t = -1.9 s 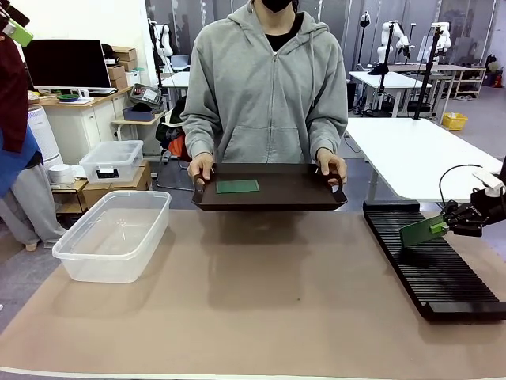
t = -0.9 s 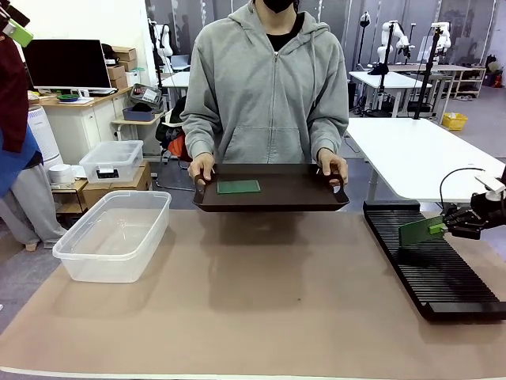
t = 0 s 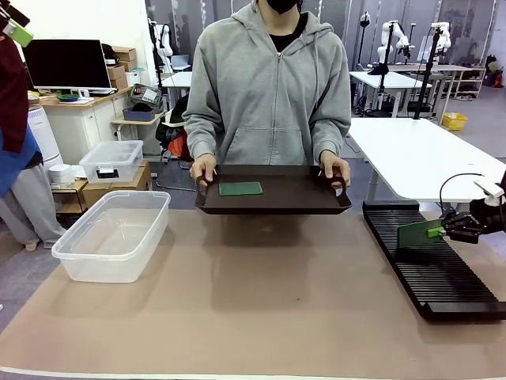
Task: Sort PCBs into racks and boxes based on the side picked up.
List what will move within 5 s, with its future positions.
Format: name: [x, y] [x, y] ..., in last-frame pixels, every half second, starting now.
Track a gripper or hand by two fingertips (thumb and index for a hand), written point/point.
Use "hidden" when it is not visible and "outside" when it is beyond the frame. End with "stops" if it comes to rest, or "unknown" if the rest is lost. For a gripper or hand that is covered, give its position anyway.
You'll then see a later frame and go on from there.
robot's right gripper: [429, 233]/[429, 233] [427, 236]/[431, 241] [424, 240]/[435, 253] [427, 228]/[441, 246] [442, 211]/[461, 231] [450, 186]/[469, 207] [448, 191]/[467, 212] [445, 178]/[464, 197] [449, 111]/[467, 127] [486, 79]/[499, 88] outside

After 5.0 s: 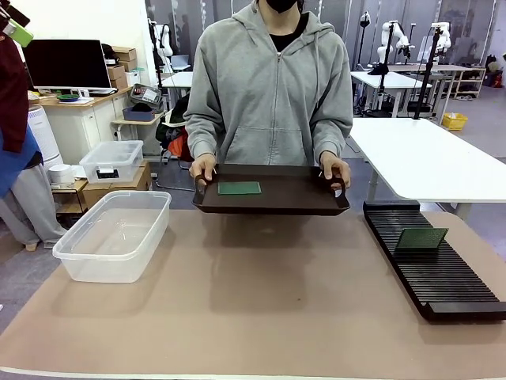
green circuit board: [239, 188] [239, 187] [238, 187] [238, 187] [240, 186] [242, 184] [242, 182] [245, 169] [291, 131] [339, 124] [350, 129]
dark brown tray: [271, 190] [271, 189] [270, 190] [269, 190] [270, 189] [272, 188] [271, 188] [269, 187] [264, 187] [255, 186] [248, 188]
hand on the left: [209, 180]/[205, 184] [209, 179]/[205, 184] [209, 179]/[204, 184] [209, 178]/[204, 183] [210, 177]/[205, 182] [211, 176]/[207, 181] [211, 175]/[207, 180] [210, 174]/[205, 180] [207, 174]/[201, 179] [198, 173]/[193, 177] [191, 173]/[186, 178]
hand on the right: [328, 179]/[332, 185] [327, 179]/[331, 186] [327, 179]/[331, 186] [325, 180]/[332, 188] [301, 176]/[309, 188] [271, 171]/[280, 187] [253, 173]/[262, 185] [262, 166]/[264, 171] [295, 126]/[297, 132] [345, 121]/[344, 128] [356, 126]/[357, 134]
robot's right gripper: outside [504, 65]/outside outside outside outside outside stops

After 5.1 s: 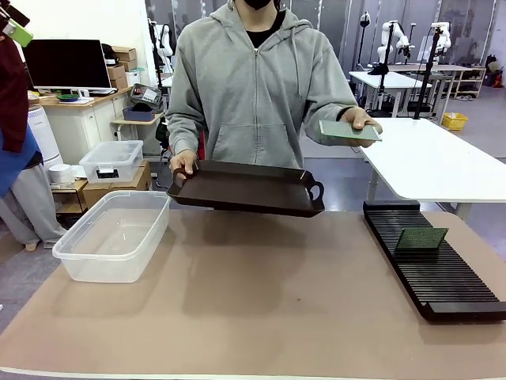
dark brown tray: [247, 188] [257, 188] [265, 188] [266, 189] stops
hand on the left: [190, 173]/[184, 178] [198, 173]/[193, 177] [206, 173]/[200, 177] [207, 173]/[202, 178] stops
hand on the right: [357, 127]/[358, 135] [344, 120]/[351, 131] [351, 121]/[356, 130] [351, 122]/[357, 131] [349, 123]/[358, 134] [345, 123]/[357, 135] stops
robot's right gripper: outside outside outside outside outside outside outside [499, 115]/[497, 77] [500, 115]/[498, 76] [493, 118]/[492, 79] [428, 134]/[433, 95]

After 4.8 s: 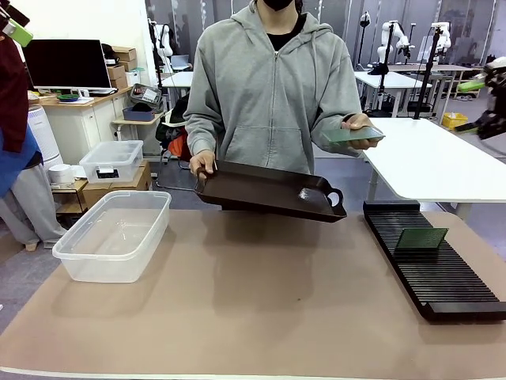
green circuit board: [353, 135] [352, 138] [351, 139] [352, 139] [355, 138] [359, 135] [364, 132] stops
hand on the right: [345, 126]/[357, 139] [345, 128]/[357, 142] [345, 129]/[357, 143] [345, 129]/[357, 143] [349, 128]/[358, 142] [356, 126]/[360, 140] [362, 124]/[362, 138] [365, 123]/[363, 137] [365, 123]/[364, 137] [365, 123]/[364, 137] [364, 138]/[356, 150]
robot's right gripper: [452, 130]/[456, 91] [406, 135]/[413, 97] [387, 140]/[391, 103] [382, 144]/[387, 107] [370, 147]/[372, 114] [368, 141]/[371, 117] [370, 132]/[371, 126] stops

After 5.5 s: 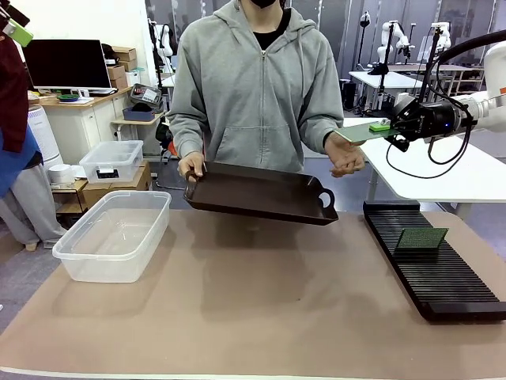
green circuit board: [366, 131] [366, 131] [374, 133] [401, 144] [440, 160] [444, 160] [448, 193] [459, 212] [465, 224] [465, 224] [463, 234]
hand on the right: [361, 163]/[343, 172] [336, 169]/[331, 183] [325, 172]/[327, 186] stops
robot's right gripper: [372, 131]/[372, 130] [372, 131]/[372, 130] [374, 130]/[374, 129] [407, 145]/[407, 144] [445, 156]/[445, 156] [450, 158]/[451, 157] [455, 191]/[456, 191] [470, 217]/[470, 217] [471, 223]/[472, 223] [472, 223]/[473, 224] [469, 233]/[469, 233]

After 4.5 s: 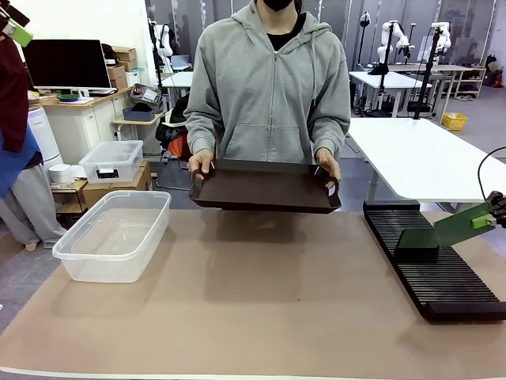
green circuit board: [465, 224] [463, 234] [457, 242] [453, 238] [451, 237] [450, 232] [448, 228] [445, 228] [446, 229] [446, 225] [448, 232]
robot's right gripper: [472, 223]/[473, 224] [469, 233]/[469, 233] [463, 242]/[464, 242] [458, 235]/[458, 236] [457, 235]/[458, 235] [457, 234]/[458, 235] [454, 223]/[454, 224] [452, 233]/[453, 234] [453, 228]/[453, 229] [452, 219]/[452, 220] [455, 230]/[456, 231]

